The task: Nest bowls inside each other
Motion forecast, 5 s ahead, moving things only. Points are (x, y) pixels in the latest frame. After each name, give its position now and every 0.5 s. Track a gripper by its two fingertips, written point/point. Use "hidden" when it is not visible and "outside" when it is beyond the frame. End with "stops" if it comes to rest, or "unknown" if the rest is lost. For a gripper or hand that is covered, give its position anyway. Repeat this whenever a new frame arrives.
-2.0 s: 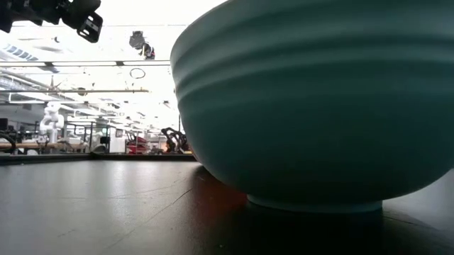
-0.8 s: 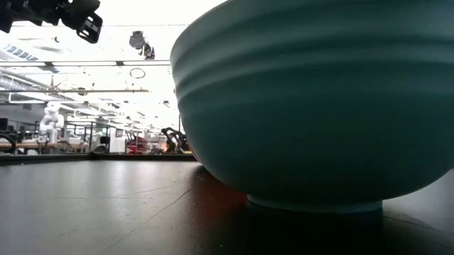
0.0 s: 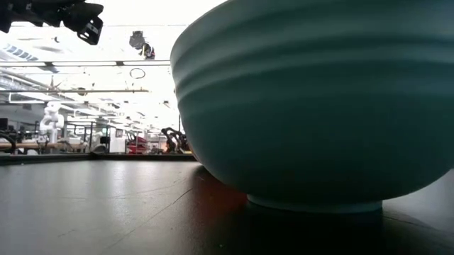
left gripper: (103, 8)/(101, 6) (108, 17)/(106, 14) (154, 46)/(151, 38) (175, 72)/(174, 64) (193, 91)/(193, 82) (199, 109)/(201, 100) (200, 119)/(205, 108) (199, 129)/(207, 120) (200, 132)/(211, 126) (193, 152)/(206, 147) (194, 150)/(201, 147)

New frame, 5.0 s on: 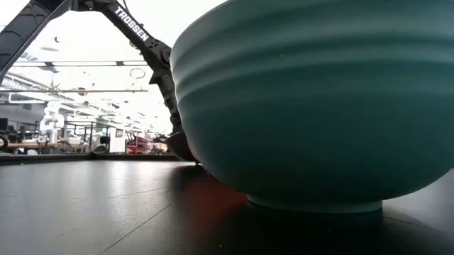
dark charcoal bowl: (192, 145) (190, 87) (189, 31) (199, 23) (204, 29) (208, 36) (212, 41) hidden hidden hidden hidden
left gripper: (194, 150)/(201, 147) (190, 89)/(196, 85) (186, 28)/(192, 24) (197, 15)/(203, 12) (204, 21)/(210, 18) (211, 27)/(217, 24) (217, 33)/(223, 29) (219, 39)/(225, 35) (221, 39)/(233, 34) (221, 26)/(235, 20) outside

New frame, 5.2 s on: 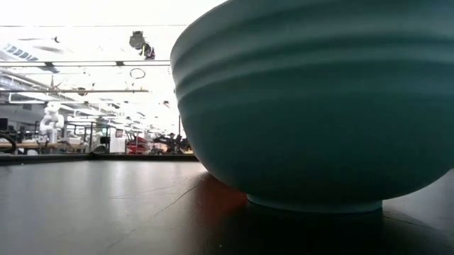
left gripper: outside (169, 30)/(166, 19) (133, 62)/(131, 52) (124, 54)/(124, 45) (125, 54)/(125, 44) (126, 52)/(125, 42) (126, 50)/(124, 40) (126, 49)/(124, 38) (127, 47)/(124, 36) (127, 45)/(123, 33) (127, 45)/(123, 33)

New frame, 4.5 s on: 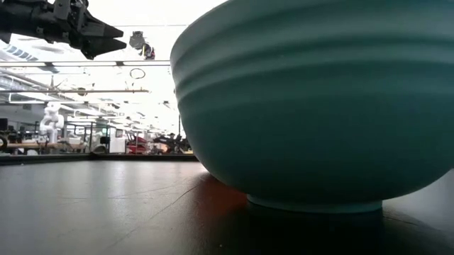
green ribbed bowl: (321, 99) (321, 99) (327, 94) (329, 48) (316, 1) hidden (275, 5) (257, 6) (248, 14) (241, 25) (235, 33)
right gripper: outside outside outside outside (304, 4)/(311, 8) outside (267, 4)/(273, 7) (250, 8)/(255, 11) (241, 17)/(247, 20) (235, 28)/(241, 31) (232, 34)/(239, 36)

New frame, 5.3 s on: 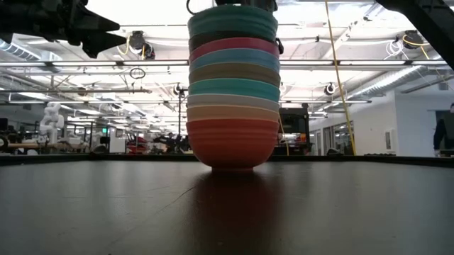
green ribbed bowl: (233, 37) (235, 56) stops
left gripper: (127, 40)/(120, 27) (127, 40)/(120, 27) (127, 43)/(121, 30) (135, 45)/(125, 33) (141, 50)/(139, 47) (143, 48)/(140, 45) (141, 42)/(139, 39) (142, 40)/(140, 37) (142, 39)/(140, 36) (141, 42)/(139, 39) (136, 46)/(134, 43)
right gripper: (231, 35)/(240, 37) (236, 35)/(257, 38) (252, 23)/(260, 31) (261, 33)/(268, 40) (302, 55)/(299, 62) (326, 67)/(321, 74) (332, 83)/(329, 91) (329, 75)/(326, 78) (322, 91)/(320, 94) (322, 64)/(320, 67) (326, 51)/(325, 54)

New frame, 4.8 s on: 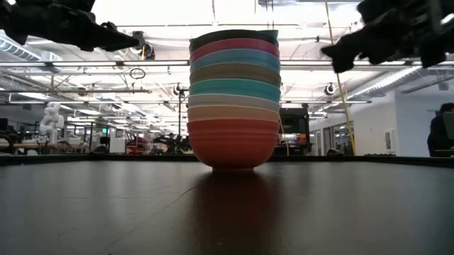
left gripper: (140, 43)/(138, 40) (131, 50)/(129, 47) (122, 57)/(120, 55) (114, 64)/(113, 62) (116, 72)/(114, 69) (114, 72)/(113, 69) (113, 73)/(111, 70) (110, 75)/(109, 72) (110, 74)/(109, 72) (109, 66)/(108, 63) (109, 58)/(107, 55)
right gripper: (322, 48)/(321, 51) (333, 55)/(331, 58) (343, 61)/(342, 64) (351, 67)/(349, 70) (346, 69)/(343, 75) (345, 65)/(342, 70) (346, 61)/(343, 65) (347, 64)/(346, 68) (346, 74)/(345, 77) stops

